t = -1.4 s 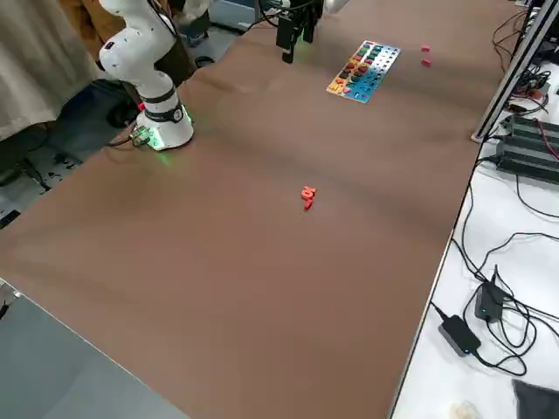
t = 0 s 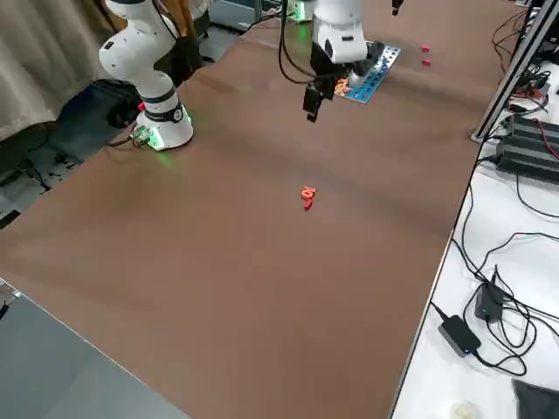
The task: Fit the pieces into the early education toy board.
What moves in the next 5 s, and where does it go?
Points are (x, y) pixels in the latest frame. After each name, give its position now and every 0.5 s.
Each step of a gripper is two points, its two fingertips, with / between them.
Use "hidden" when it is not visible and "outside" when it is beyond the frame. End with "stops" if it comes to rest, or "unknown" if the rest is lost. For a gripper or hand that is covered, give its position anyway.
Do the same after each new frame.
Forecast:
blue toy puzzle board: (364, 71) (364, 71) (364, 71) (364, 71) (363, 73) (359, 79) (356, 85) (351, 90) (349, 95) (348, 100) (347, 105)
left gripper: (310, 121)/(314, 115) (301, 147)/(306, 141) (293, 172)/(297, 166) (294, 180)/(298, 173) (296, 187)/(299, 180) (296, 193)/(301, 186) (298, 197)/(303, 190) (300, 198)/(304, 191) stops
right gripper: (394, 16)/(396, 13) (389, 28)/(390, 25) (383, 40)/(385, 38) (383, 43)/(385, 41) (381, 47)/(382, 45) (376, 53)/(378, 50) (371, 58)/(373, 55) (366, 62)/(368, 59) (365, 66)/(367, 64) (366, 70)/(368, 68) (367, 74)/(369, 72)

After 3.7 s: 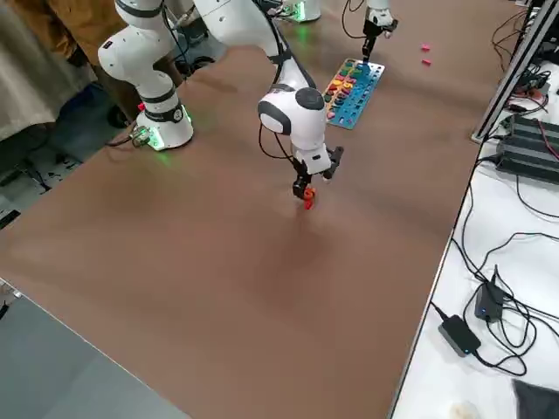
blue toy puzzle board: (349, 93) (348, 97) (347, 102) (346, 106) (343, 110) (341, 113) stops
orange number piece: (308, 193) (308, 193) (308, 193) (308, 193) (309, 193) (309, 193) (313, 176) (317, 160) (321, 142) (326, 121) (326, 124)
left gripper: (300, 198)/(305, 191) (301, 199)/(305, 191) (302, 199)/(306, 192) (302, 200)/(307, 192) (303, 198)/(307, 193) (303, 197)/(307, 193) (307, 181)/(311, 176) (312, 164)/(315, 159) (316, 146)/(319, 141) (320, 125)/(323, 120) (320, 127)/(324, 123)
right gripper: (364, 64)/(366, 61) (365, 68)/(367, 65) (367, 72)/(368, 69) (367, 76)/(369, 73) (366, 78)/(368, 75) (364, 80)/(366, 78) (375, 70)/(377, 68) (386, 60)/(387, 58) (399, 49)/(401, 46) (418, 36)/(419, 33) (423, 39)/(424, 37)

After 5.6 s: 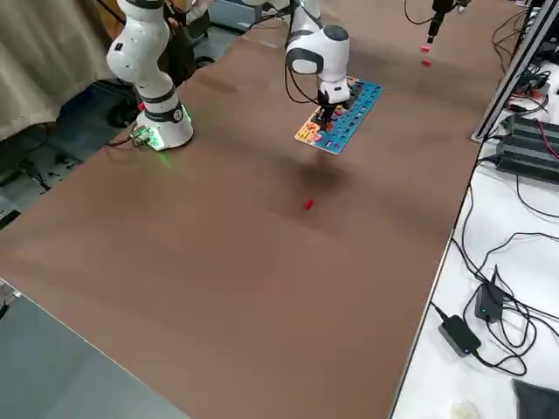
small pink bar piece: (426, 62) (426, 62) (426, 62) (426, 62) (426, 62) (426, 62) (426, 62) (426, 62) (426, 62) (426, 61) (415, 61)
right gripper: (429, 44)/(431, 41) (427, 49)/(429, 46) (425, 55)/(427, 51) (423, 58)/(425, 54) (422, 61)/(424, 57) (421, 63)/(424, 58) (421, 63)/(424, 59) (422, 64)/(424, 61) (422, 63)/(423, 61) (421, 63)/(423, 60) (409, 63)/(411, 60)

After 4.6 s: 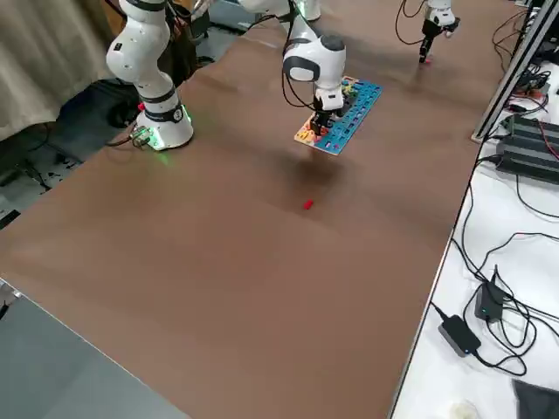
small pink bar piece: (426, 61) (412, 61) (398, 62) (384, 63) (374, 66) (364, 70) (359, 74) (361, 78) stops
left gripper: (316, 135)/(321, 128) (315, 135)/(320, 128) (314, 135)/(320, 128) (313, 140)/(318, 132) (308, 165)/(312, 157) (303, 190)/(307, 182) (300, 206)/(305, 198) (302, 209)/(306, 201) (303, 211)/(308, 204) stops
right gripper: (421, 63)/(423, 60) (406, 63)/(408, 60) (392, 63)/(393, 60) (378, 64)/(380, 61) (369, 67)/(370, 65) (359, 71)/(361, 68) (355, 75)/(356, 72) (357, 79)/(358, 76) stops

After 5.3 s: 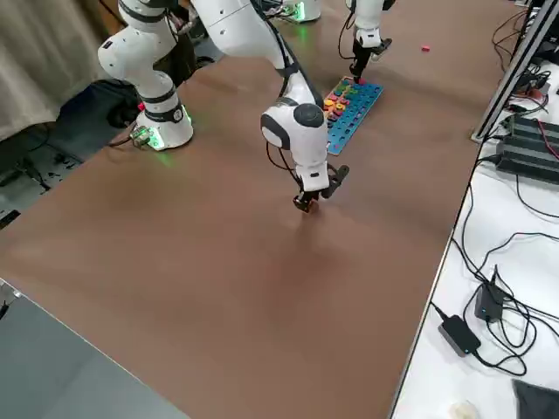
left gripper: (305, 212)/(308, 205) (304, 212)/(308, 205) (303, 212)/(307, 205) (303, 212)/(307, 204) (302, 211)/(307, 203) (303, 211)/(307, 204) (305, 210)/(307, 205) (305, 210)/(307, 205) (306, 208)/(309, 202) (313, 194)/(315, 189) (319, 180)/(321, 175)

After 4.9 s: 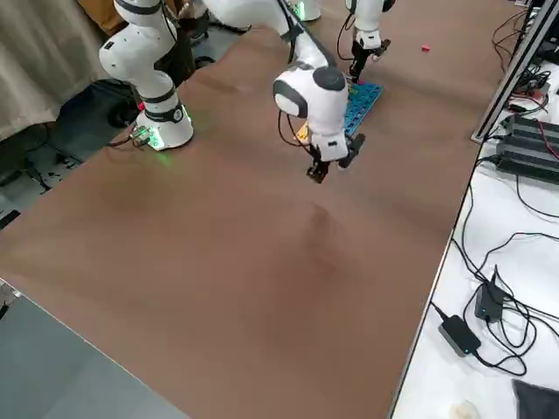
left gripper: (318, 183)/(321, 178) (322, 169)/(325, 164) (327, 154)/(329, 150) (329, 146)/(332, 142) (328, 148)/(331, 143) stops

